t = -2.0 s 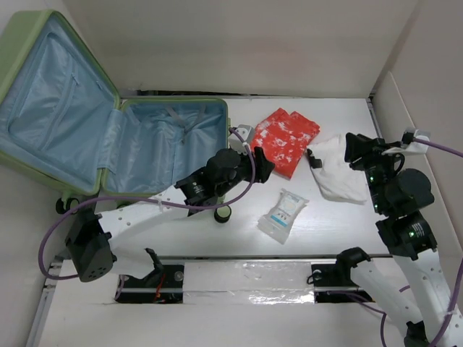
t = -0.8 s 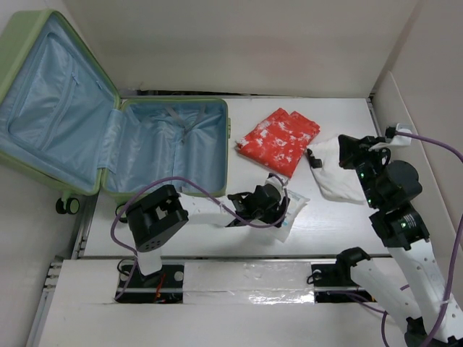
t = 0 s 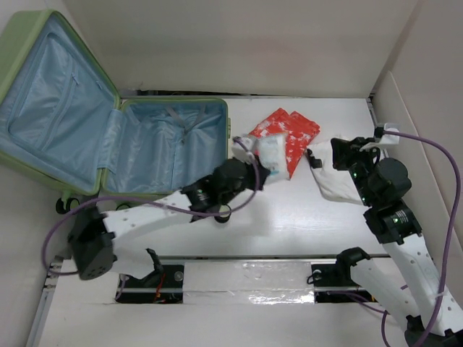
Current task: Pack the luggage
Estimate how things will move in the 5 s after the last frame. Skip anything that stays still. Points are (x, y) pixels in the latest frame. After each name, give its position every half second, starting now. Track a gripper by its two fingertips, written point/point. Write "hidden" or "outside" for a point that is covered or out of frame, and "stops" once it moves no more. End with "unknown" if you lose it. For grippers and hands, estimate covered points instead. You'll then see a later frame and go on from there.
white plastic packet: (273, 158) (174, 154) stops
white garment: (340, 169) (340, 169) (340, 169) (340, 169) (340, 169) (341, 171) (332, 194) (333, 191) (319, 171) (255, 95) (195, 132)
robot's left gripper: (267, 171)/(269, 171) (193, 155)/(213, 147) (303, 163)/(306, 164) (316, 172)/(334, 175) (314, 174)/(334, 174) (324, 175)/(327, 175) (306, 201)/(322, 202) (318, 194)/(321, 195) (310, 157)/(313, 157) (244, 83)/(247, 83) (172, 142)/(178, 137)
robot's right gripper: (332, 138)/(332, 138) (325, 141)/(325, 141) (337, 133)/(337, 133) (340, 130)/(348, 131) (336, 132)/(344, 133) (333, 133)/(336, 133) (328, 133)/(331, 133) (329, 133)/(331, 133) (333, 134)/(336, 134) stops

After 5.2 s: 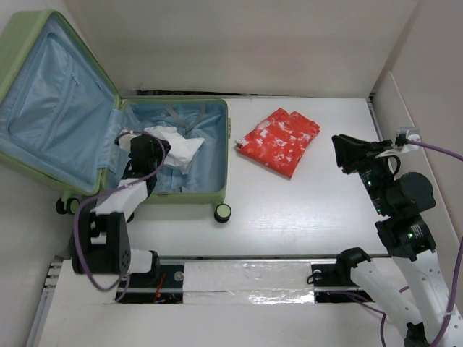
red patterned folded garment: (280, 141) (280, 141) (280, 141) (281, 140) (285, 137) (282, 131) (248, 118) (206, 123) (190, 133) (182, 139) (182, 139)
robot's left gripper: (159, 152)/(166, 142) (217, 114)/(219, 113) (263, 155)/(280, 149) (255, 166)/(272, 155) (264, 155)/(269, 151) (265, 139)/(269, 137) (224, 97)/(227, 96) (172, 125)/(175, 124) (151, 138)/(155, 136) (120, 130)/(127, 125) (62, 163)/(68, 153)
robot's right gripper: (333, 134)/(338, 134) (326, 138)/(326, 138) (333, 141)/(333, 141) (332, 142)/(332, 142) (331, 142)/(331, 142) (331, 143)/(331, 143) (332, 142)/(332, 142) (334, 142)/(334, 142) (336, 143)/(336, 143) (311, 145)/(311, 145) (304, 149)/(304, 149)

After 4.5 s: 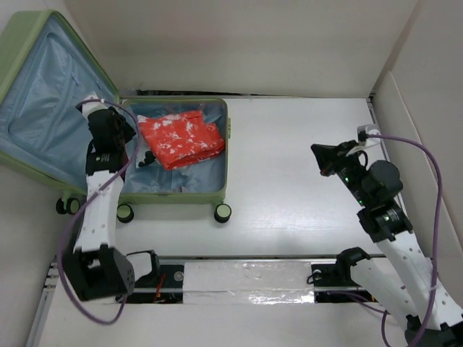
green hard-shell suitcase: (111, 124) (111, 124) (111, 124) (111, 124) (111, 124) (111, 123) (125, 121) (156, 129) (169, 140) (174, 143) (175, 143)
robot's left gripper: (120, 130)/(127, 125) (62, 163)/(68, 153) (40, 184)/(55, 165) (39, 166)/(50, 155) (46, 182)/(54, 172) (41, 173)/(46, 167) (76, 153)/(80, 150) (146, 158)/(170, 162) (174, 151)/(189, 166) (120, 92)/(122, 91) (93, 145)/(95, 143)
robot's right gripper: (311, 145)/(311, 145) (304, 149)/(304, 149) (302, 151)/(302, 151) (300, 153)/(300, 153) (300, 155)/(300, 155) (299, 155)/(299, 155) (291, 156)/(291, 156) (278, 151)/(278, 151) (279, 141)/(279, 141) (274, 152)/(274, 152) (260, 152)/(260, 152)

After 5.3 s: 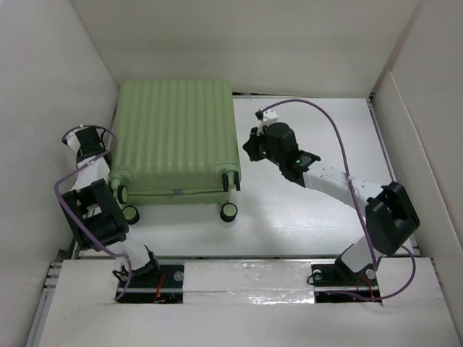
green hard-shell suitcase: (176, 143) (203, 142) (231, 148) (231, 148) (231, 148) (238, 148) (245, 145) (252, 147) (252, 147) (252, 147) (248, 141)
robot's left gripper: (107, 164)/(108, 162) (140, 168)/(141, 166) (183, 184)/(187, 182) (136, 75)/(141, 69) (162, 118)/(165, 115) (158, 153)/(161, 150) (167, 187)/(180, 180) (168, 138)/(177, 131) (144, 77)/(152, 68) (170, 101)/(180, 94) (189, 114)/(198, 108)
robot's right gripper: (244, 146)/(244, 146) (269, 130)/(269, 130) (282, 103)/(284, 102) (314, 147)/(314, 147) (295, 166)/(295, 166) (297, 135)/(297, 135) (286, 97)/(297, 96) (317, 97)/(320, 97) (330, 147)/(330, 147) (332, 168)/(332, 168) (321, 151)/(326, 152)

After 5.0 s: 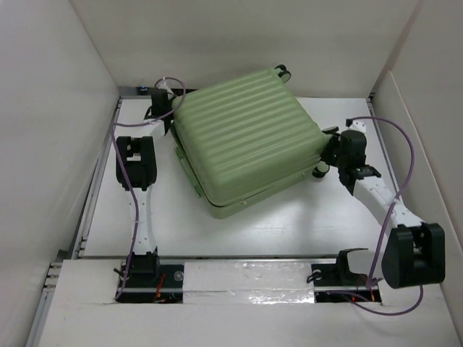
green hard-shell suitcase: (248, 141) (231, 145) (224, 145) (224, 145) (224, 145) (224, 145) (223, 145) (222, 144) (227, 137) (232, 134) (232, 134)
robot's left gripper: (189, 114)/(197, 108) (154, 132)/(161, 123) (146, 80)/(150, 76) (277, 171)/(279, 173) (224, 217)/(233, 217) (213, 211)/(226, 206) (216, 213)/(228, 210) (221, 210)/(232, 208) (230, 201)/(240, 199) (240, 202)/(251, 201) (171, 161)/(181, 154)
robot's right gripper: (321, 151)/(326, 152) (303, 106)/(309, 107) (285, 100)/(301, 101) (298, 164)/(298, 164) (288, 186)/(290, 184) (279, 190)/(282, 188) (276, 187)/(278, 184) (274, 187)/(274, 187) (273, 204)/(273, 204) (254, 204)/(254, 204) (253, 201)/(253, 201)

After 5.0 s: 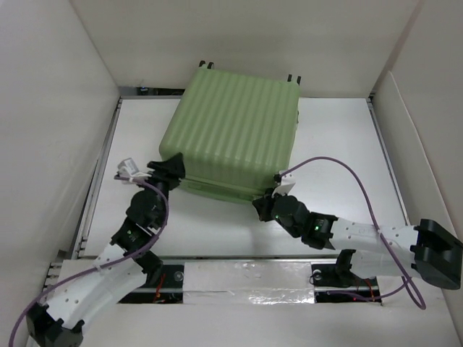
green hard-shell suitcase: (232, 134) (234, 134) (255, 142) (272, 156) (271, 160) (274, 164) (275, 166) (275, 166) (260, 156) (255, 145) (255, 145)
robot's left gripper: (171, 161)/(181, 154) (133, 150)/(138, 139) (182, 172)/(190, 164) (204, 193)/(211, 187) (166, 159)/(177, 145) (184, 111)/(199, 96) (200, 119)/(210, 106) (201, 114)/(207, 104) (174, 144)/(175, 143) (177, 166)/(179, 165) (192, 186)/(194, 186)
robot's right gripper: (253, 201)/(253, 201) (253, 203)/(253, 203) (269, 209)/(269, 209) (225, 226)/(225, 226) (226, 237)/(226, 237) (242, 244)/(242, 244) (243, 243)/(243, 243) (247, 240)/(247, 240) (266, 194)/(266, 194) (299, 192)/(299, 192) (340, 147)/(348, 150)

